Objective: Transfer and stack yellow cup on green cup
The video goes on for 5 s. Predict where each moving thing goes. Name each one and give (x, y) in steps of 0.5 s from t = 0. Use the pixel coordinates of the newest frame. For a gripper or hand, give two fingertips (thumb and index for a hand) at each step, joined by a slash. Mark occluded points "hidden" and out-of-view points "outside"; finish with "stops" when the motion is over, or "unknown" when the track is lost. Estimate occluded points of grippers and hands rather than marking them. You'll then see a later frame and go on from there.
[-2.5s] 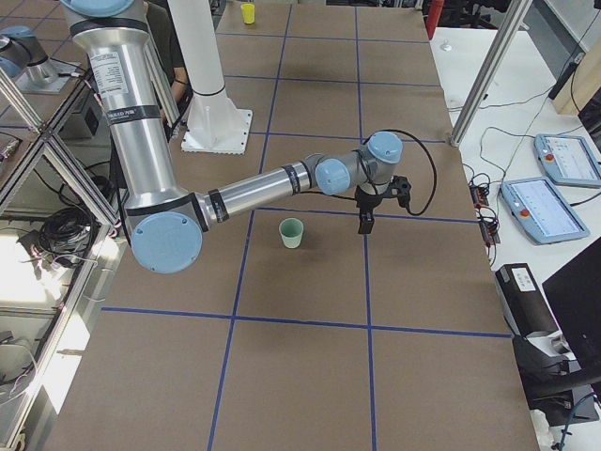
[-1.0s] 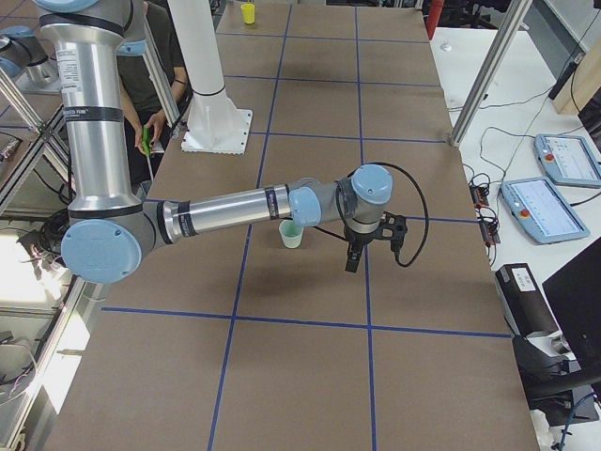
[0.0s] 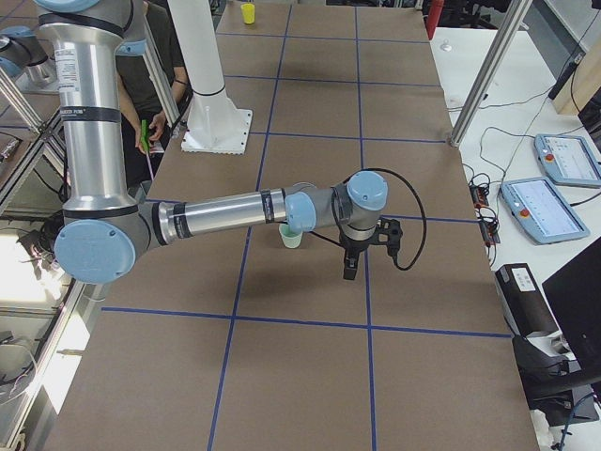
hand on the right: (148, 129)/(151, 142) (146, 125)/(151, 142) (144, 122)/(151, 141) (142, 119)/(150, 141) (142, 117)/(149, 141) (144, 119)/(150, 141) (147, 122)/(150, 140) stops
robot's left gripper: outside/(344, 4) (342, 2)/(344, 8) (336, 21)/(343, 30) (320, 27)/(333, 36) (294, 16)/(308, 22) (273, 7)/(287, 9) (262, 10)/(276, 7) (255, 14)/(269, 13) (249, 15)/(261, 14) (246, 14)/(258, 13) (244, 15)/(256, 14)
robot's right gripper: (350, 247)/(347, 276) (348, 248)/(345, 276) (344, 243)/(342, 271) (340, 232)/(339, 259) (335, 227)/(336, 254) (331, 226)/(333, 251) stops

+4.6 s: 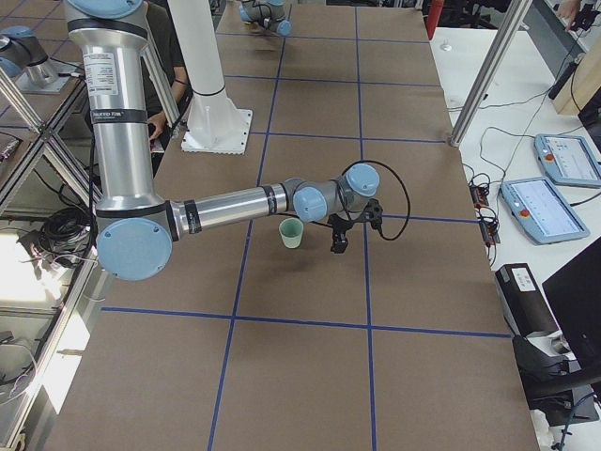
yellow cup: hidden hidden hidden hidden hidden hidden hidden hidden (255, 7) (266, 8) (284, 10)
robot's left gripper: (245, 15)/(257, 13) (243, 16)/(255, 14) (241, 17)/(252, 15) (241, 12)/(249, 11) outside outside outside outside (250, 6)/(260, 8) (259, 18)/(270, 20) (283, 21)/(294, 23)

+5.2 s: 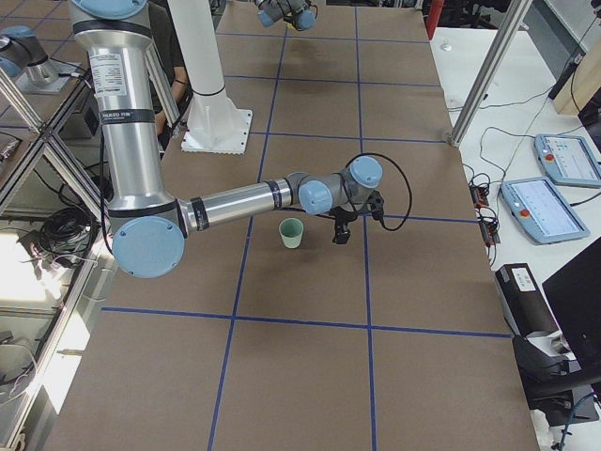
yellow cup: (291, 11) (317, 14) (337, 28) (355, 50) (362, 84) (356, 105) (345, 114) (333, 124) (330, 125) stops
robot's left gripper: (288, 19)/(299, 22) (310, 17)/(321, 23) (333, 24)/(343, 32) (352, 48)/(358, 57) (364, 89)/(363, 98) (362, 109)/(356, 117) (354, 124)/(342, 130) (342, 127)/(328, 131) (339, 125)/(325, 129) stops
robot's right gripper: (331, 216)/(335, 240) (332, 212)/(336, 236) (333, 209)/(338, 233) (346, 198)/(352, 222) (363, 173)/(368, 196) (364, 143)/(366, 165) (359, 124)/(360, 146) (350, 117)/(352, 139) (338, 115)/(339, 137) (332, 116)/(333, 137) (331, 120)/(332, 134)

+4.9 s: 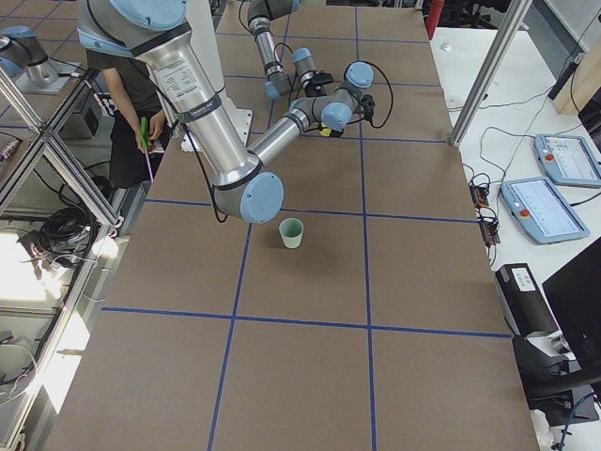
yellow cup: (326, 124) (325, 124) (324, 123) (323, 122) (324, 125) (317, 153) (309, 183) (294, 201) (293, 209) (292, 216) (292, 220)
robot's right gripper: (331, 119)/(332, 135) (331, 120)/(331, 132) (331, 123)/(331, 129) (331, 126)/(331, 126) (333, 130)/(333, 130) (334, 149)/(334, 150) (306, 189)/(306, 190) (290, 208)/(290, 209) (290, 219)/(289, 220) stops

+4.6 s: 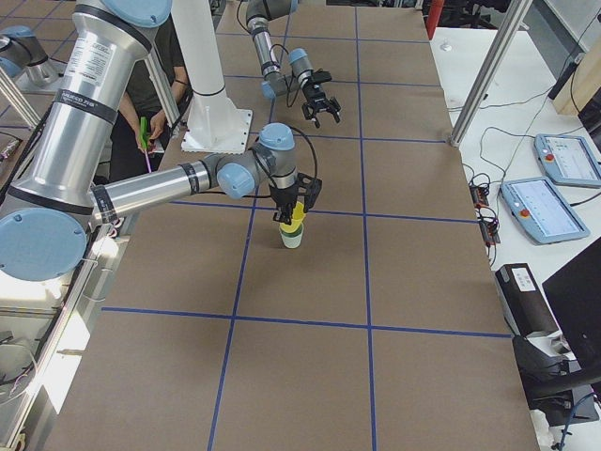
robot's left gripper: (337, 122)/(319, 127) (337, 122)/(318, 128) (338, 122)/(320, 127) (346, 119)/(329, 126) (377, 102)/(366, 113) (396, 83)/(392, 95) (398, 60)/(399, 73) (394, 30)/(394, 41) (384, 9)/(382, 15) outside/(373, 1) outside
robot's right gripper: (289, 222)/(289, 223) (290, 224)/(290, 225) (292, 222)/(289, 228) (306, 204)/(297, 225) (342, 191)/(334, 213) (365, 194)/(360, 216) (376, 207)/(374, 231) (378, 228)/(378, 255) (379, 241)/(379, 270) (368, 249)/(366, 279) (352, 249)/(351, 279)

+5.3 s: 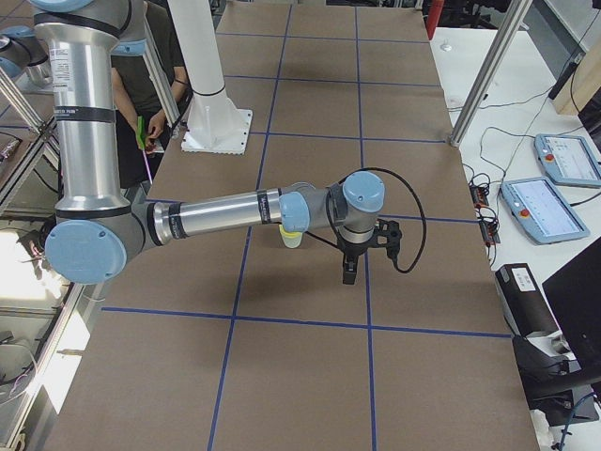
robot's left gripper: outside/(348, 0) outside/(344, 1) outside/(340, 0) outside/(339, 2) outside/(339, 1) outside/(339, 1) outside/(336, 1) stops
robot's right gripper: (349, 250)/(347, 279) (342, 256)/(340, 286) (342, 258)/(340, 287) (340, 259)/(337, 289) (337, 256)/(335, 286) (332, 249)/(331, 278) (326, 259)/(324, 287) (318, 266)/(320, 294) (317, 264)/(319, 293) (316, 263)/(317, 293) (311, 267)/(311, 297)

